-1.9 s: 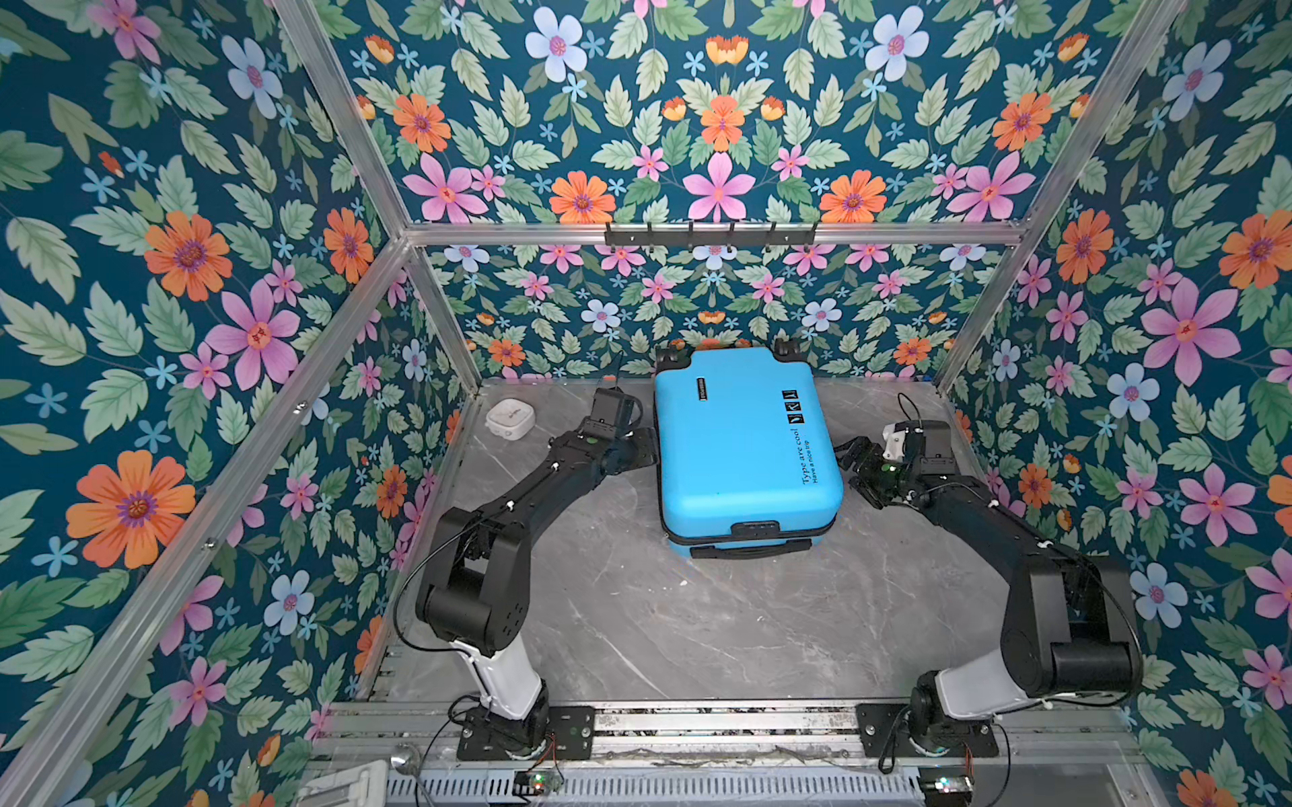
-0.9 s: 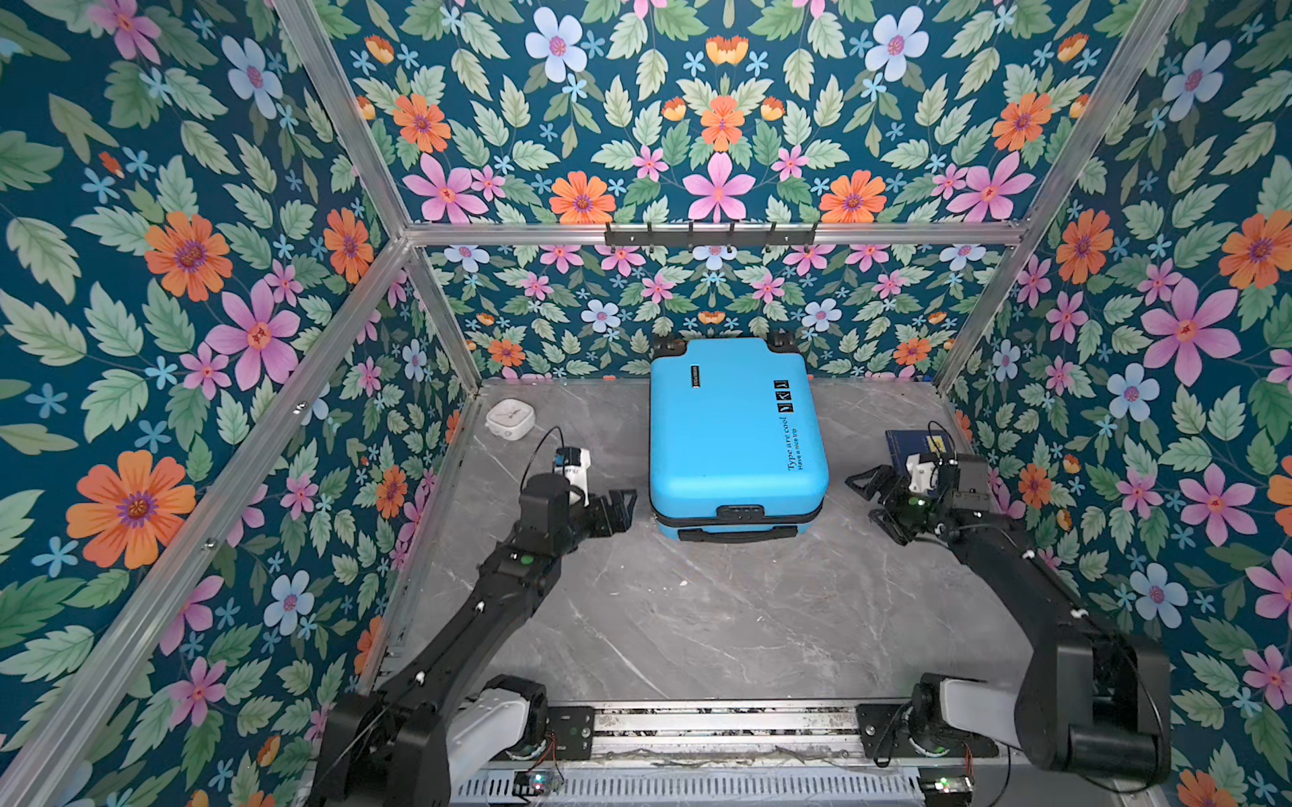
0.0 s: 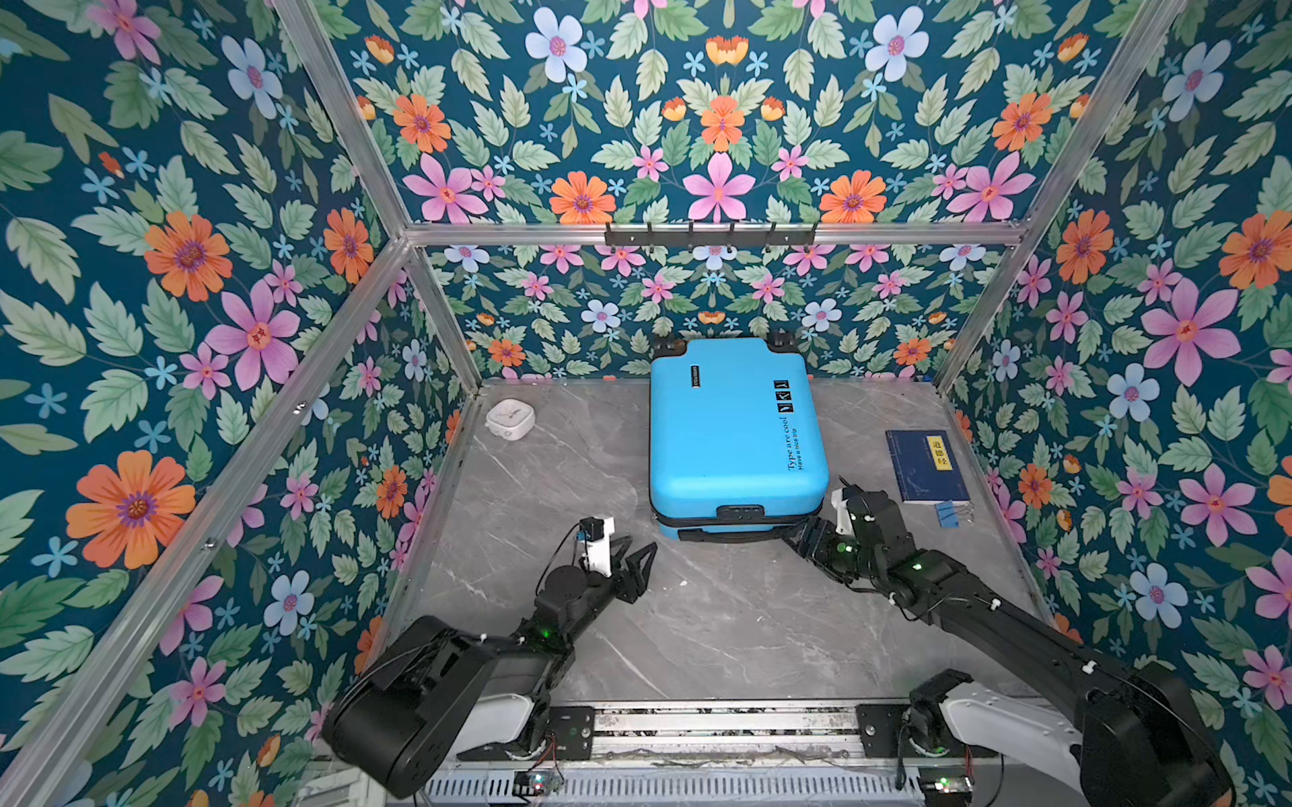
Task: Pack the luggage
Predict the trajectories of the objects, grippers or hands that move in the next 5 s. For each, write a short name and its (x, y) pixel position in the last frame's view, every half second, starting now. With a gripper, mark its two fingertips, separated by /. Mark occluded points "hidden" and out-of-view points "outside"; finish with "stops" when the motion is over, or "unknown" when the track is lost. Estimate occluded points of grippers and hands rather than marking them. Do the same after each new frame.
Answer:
robot's left gripper: (631, 539)/(655, 547) (646, 531)/(668, 541) (648, 520)/(668, 531) (654, 505)/(672, 515) (660, 510)/(673, 518) (665, 510)/(673, 516) stops
robot's right gripper: (781, 536)/(803, 551) (779, 525)/(800, 539) (796, 506)/(814, 521) (800, 511)/(818, 525) (808, 525)/(826, 539) (808, 528)/(826, 543) (805, 533)/(822, 549) (791, 531)/(809, 550) (761, 528)/(774, 547) (761, 519)/(768, 534) (757, 514)/(761, 527)

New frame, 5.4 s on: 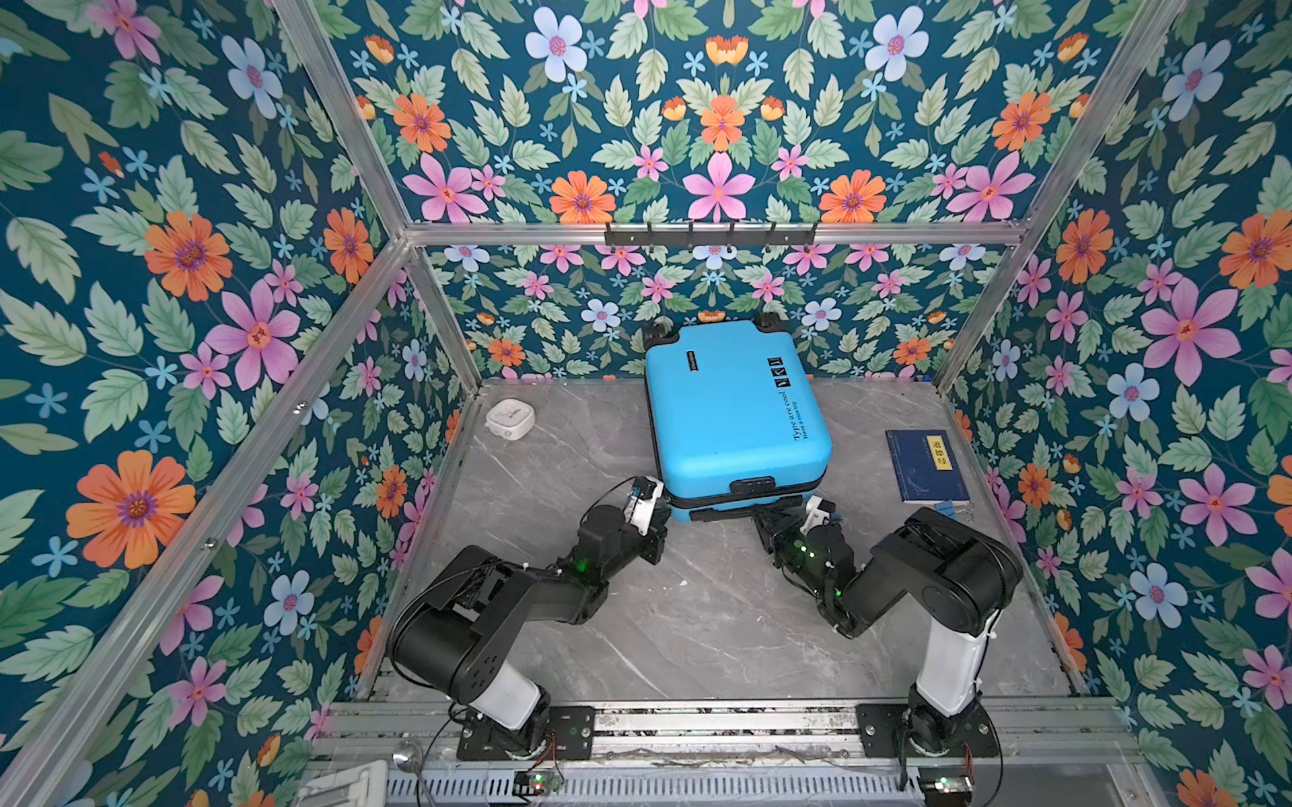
robot's left gripper: (671, 513)/(671, 513) (671, 512)/(671, 512) (683, 511)/(684, 512) (658, 522)/(686, 537) (638, 531)/(676, 549) (658, 516)/(679, 527) (668, 511)/(682, 519) stops

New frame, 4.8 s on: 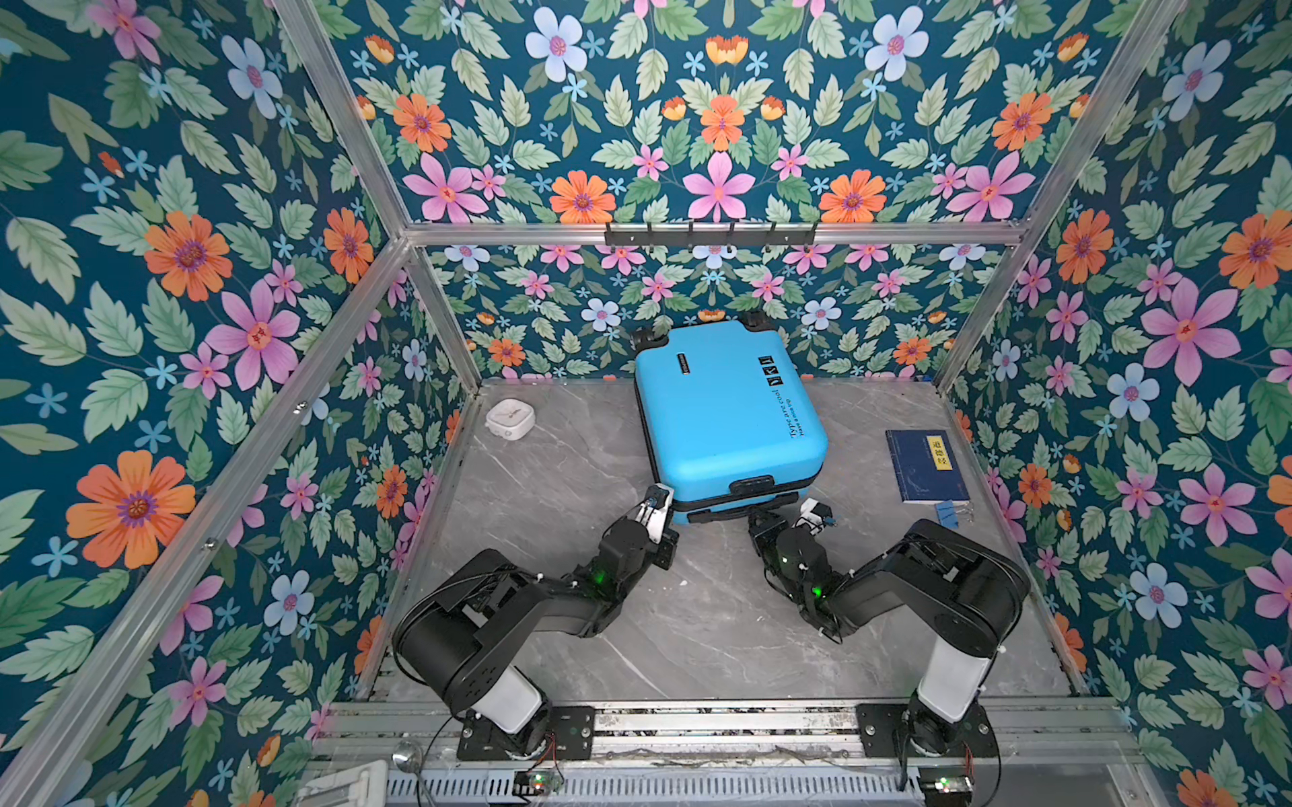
blue hard-shell suitcase: (727, 420) (709, 422) (690, 426) (679, 435) (678, 444) (668, 451) (653, 452) (641, 452) (620, 457) (598, 468) (591, 474)
robot's left gripper: (677, 516)/(678, 516) (695, 522)/(695, 522) (706, 524)/(706, 524) (708, 528)/(709, 528) (704, 540)/(704, 540) (682, 547)/(682, 548) (651, 551)/(651, 551) (656, 553)/(657, 553) (693, 560)/(693, 560) (705, 539)/(705, 539) (695, 528)/(738, 546)
robot's right gripper: (749, 510)/(751, 513) (731, 511)/(733, 515) (722, 518)/(724, 521) (696, 531)/(698, 534) (722, 553)/(734, 566) (787, 514)/(805, 529) (748, 490)/(769, 503) (723, 494)/(745, 506) (705, 500)/(725, 512) (694, 501)/(713, 513) (702, 509)/(725, 523)

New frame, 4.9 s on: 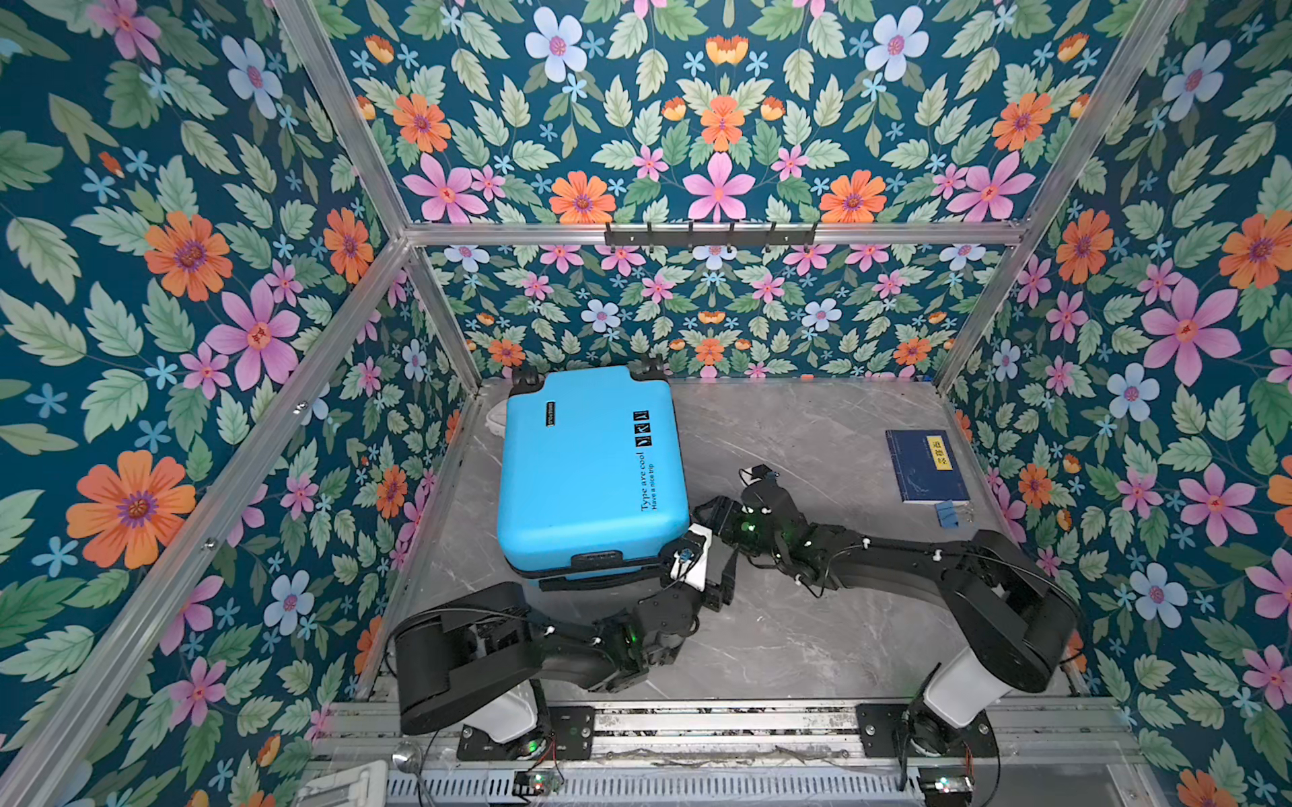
blue hard-shell suitcase: (591, 474) (591, 474) (591, 474) (591, 474) (596, 468) (602, 460) (638, 456) (650, 456) stops
robot's left gripper: (696, 530)/(736, 547) (626, 500)/(677, 502) (507, 476)/(556, 455) (477, 484)/(520, 456) (479, 461)/(512, 433) (521, 424)/(550, 405) (577, 403)/(606, 390) (546, 457)/(577, 439) (576, 570)/(590, 544) (614, 591)/(622, 567) (630, 573)/(635, 552)
robot's right gripper: (696, 510)/(718, 524) (716, 521)/(740, 524) (691, 556)/(704, 549) (684, 556)/(699, 546) (682, 555)/(694, 547) (674, 551)/(688, 542) (702, 562)/(725, 549) (740, 550)/(765, 542) (731, 546)/(758, 532) stops

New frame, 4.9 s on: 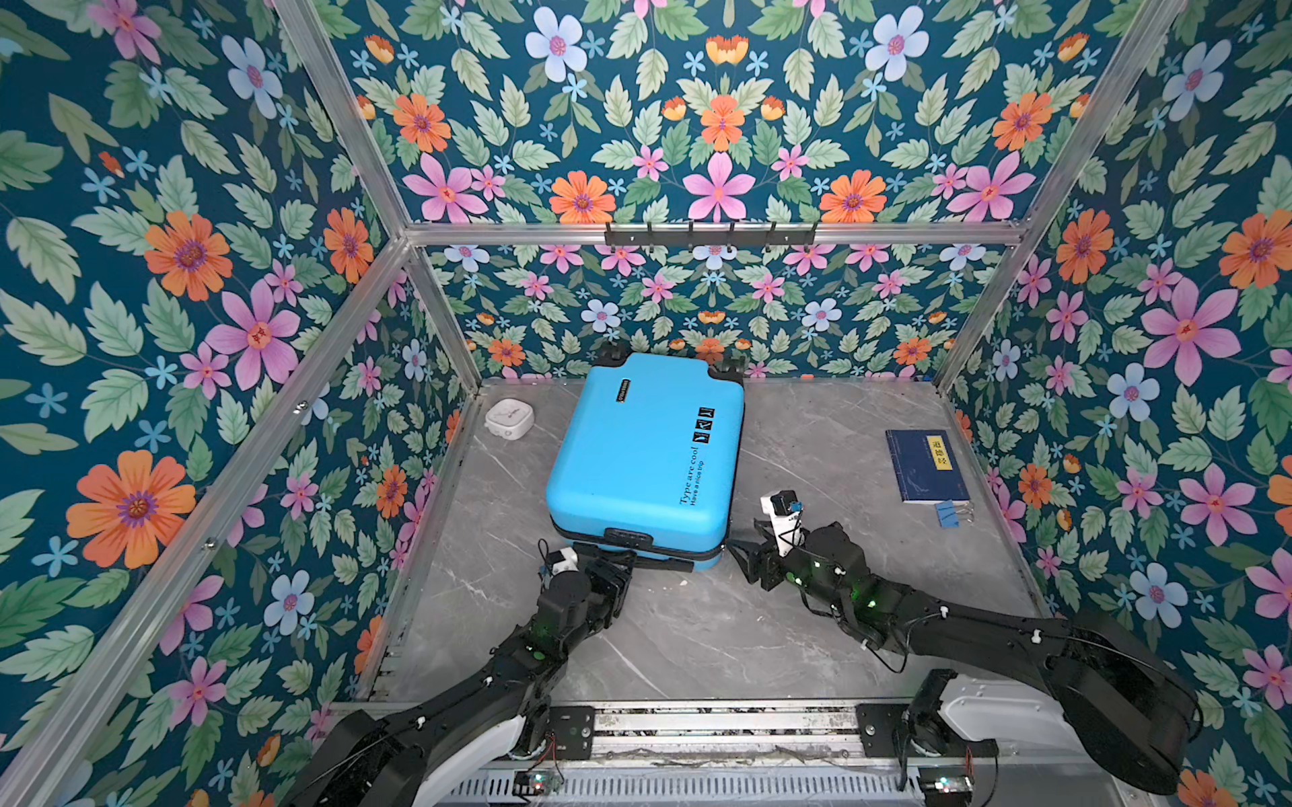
blue hard-shell suitcase: (650, 456) (650, 456) (651, 454) (651, 452) (648, 452) (644, 454) (644, 454) (653, 452) (690, 452) (735, 459) (751, 454)
robot's left gripper: (627, 576)/(634, 555) (629, 571)/(634, 553) (631, 559)/(631, 556) (631, 559)/(631, 556) (629, 559)/(630, 556) (627, 561)/(628, 558) (631, 562)/(632, 559) (642, 562)/(643, 558) (679, 563)/(681, 560) (723, 571)/(744, 540) (705, 527)/(745, 516)
robot's right gripper: (727, 543)/(753, 527) (735, 542)/(758, 528) (725, 560)/(745, 545) (710, 553)/(728, 539) (716, 549)/(721, 545) (720, 544)/(721, 544) (727, 531)/(728, 531) (738, 529)/(739, 529) (754, 546)/(792, 527) (794, 544)/(839, 525) (785, 526)/(831, 506)

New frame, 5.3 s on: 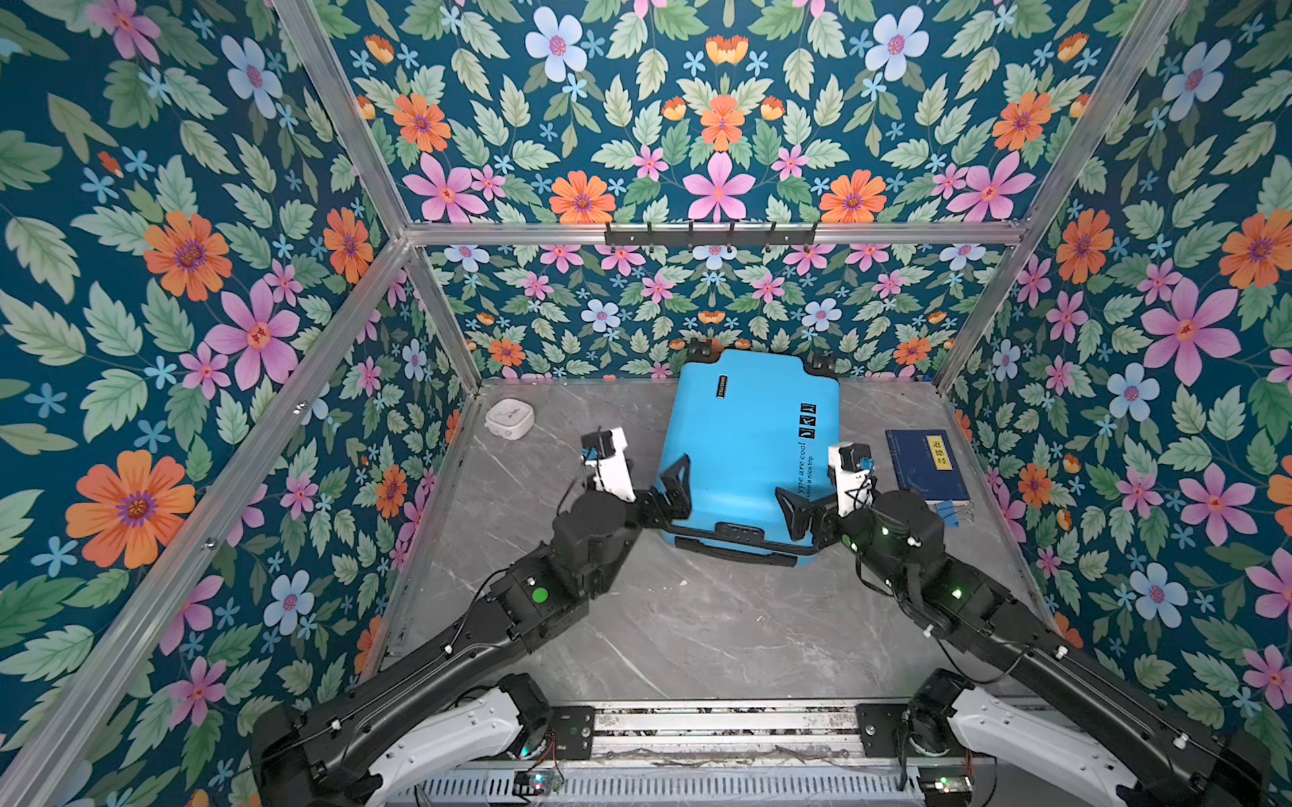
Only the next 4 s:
robot's left gripper: (637, 463)/(690, 461) (541, 377)/(594, 363) (478, 441)/(526, 418) (472, 490)/(521, 471) (488, 516)/(537, 499) (489, 498)/(539, 483) (498, 492)/(548, 481) stops
robot's right gripper: (777, 492)/(826, 475) (831, 400)/(879, 405) (875, 437)/(922, 452) (882, 477)/(931, 491) (875, 496)/(925, 505) (866, 495)/(915, 502) stops

